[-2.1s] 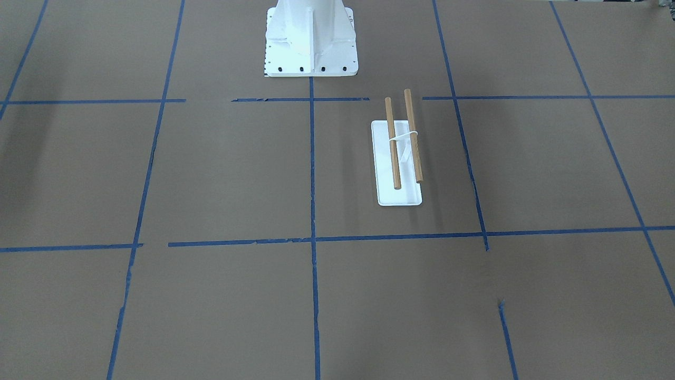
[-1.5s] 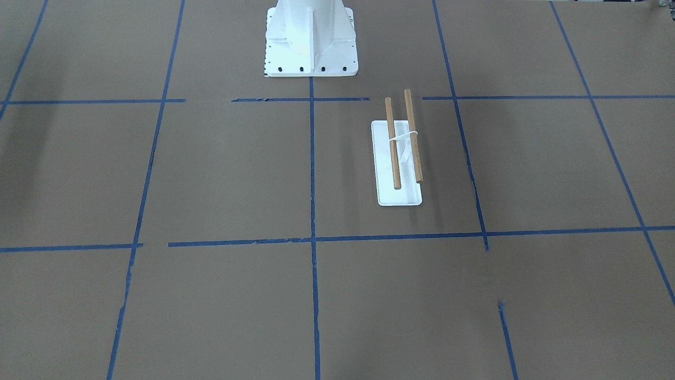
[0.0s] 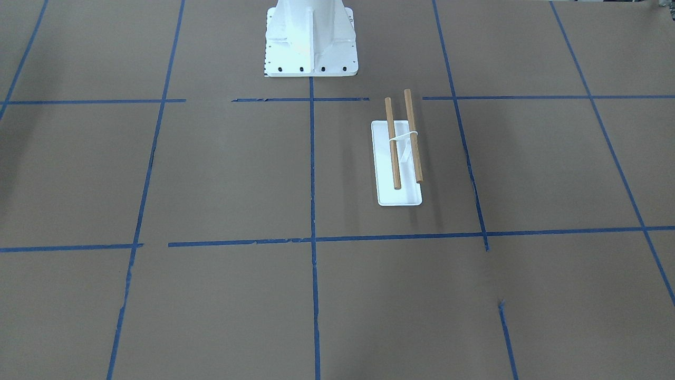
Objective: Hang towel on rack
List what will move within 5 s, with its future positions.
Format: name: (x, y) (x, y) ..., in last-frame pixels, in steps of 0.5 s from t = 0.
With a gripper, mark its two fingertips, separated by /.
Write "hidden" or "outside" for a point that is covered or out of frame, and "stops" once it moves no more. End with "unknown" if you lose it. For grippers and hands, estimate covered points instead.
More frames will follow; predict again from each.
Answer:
purple towel: hidden hidden hidden hidden hidden hidden (10, 199) (54, 195) (122, 181) (190, 168) (237, 152)
robot's left gripper: outside outside outside outside outside outside/(670, 145) (614, 172)/(569, 158) (476, 153)/(437, 145) (403, 127)/(367, 127) (356, 126)/(323, 130) (331, 119)/(298, 125)
robot's right gripper: outside outside outside outside outside outside outside (30, 170)/(28, 170) (99, 156)/(98, 156) (172, 134)/(170, 135) (226, 114)/(225, 115)

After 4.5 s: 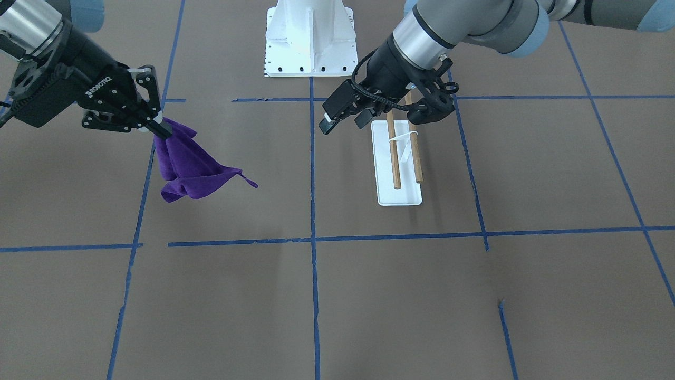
purple towel: (190, 168) (237, 152) (269, 137) (270, 128) (271, 118) (271, 112) (272, 108) (272, 106) (273, 105) (292, 127) (327, 166)
robot's left gripper: (356, 126)/(323, 130) (331, 119)/(298, 125) (326, 115)/(296, 124) (325, 113)/(300, 129) (322, 114)/(303, 135) (320, 116)/(303, 139) (316, 123)/(305, 139) (312, 128)/(306, 137) (310, 129)/(307, 133) (310, 131)/(310, 132) (314, 134)/(314, 134)
robot's right gripper: (172, 134)/(170, 135) (226, 114)/(225, 115) (261, 94)/(260, 96) (264, 81)/(263, 82) (265, 75)/(264, 76) (269, 69)/(267, 71) (268, 61)/(267, 63) (268, 55)/(267, 56) (268, 56)/(267, 58) (267, 59)/(266, 60) (268, 56)/(248, 77)

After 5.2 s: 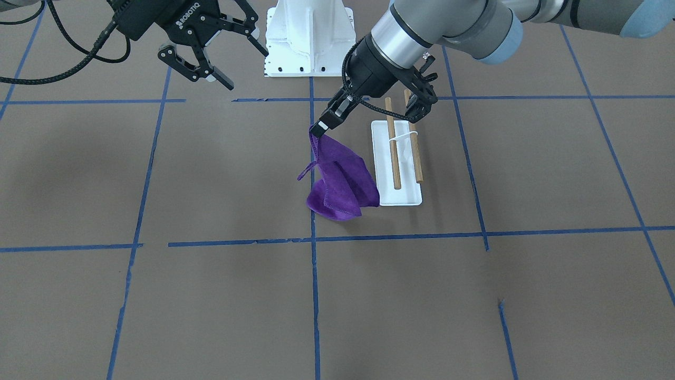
purple towel: (341, 182) (333, 175) (343, 171) (363, 168) (373, 166) (382, 163) (390, 160) stops
robot's left gripper: (315, 134)/(315, 134) (328, 126)/(328, 126) (358, 118)/(358, 118) (412, 127)/(411, 127) (460, 135)/(459, 135) (483, 144)/(482, 144) (493, 153)/(483, 157) (564, 150)/(531, 146) outside/(640, 130) outside outside
robot's right gripper: (264, 58)/(234, 87) (236, 106)/(192, 127) (172, 166)/(122, 181) (72, 204)/(17, 224) outside outside outside outside outside outside outside

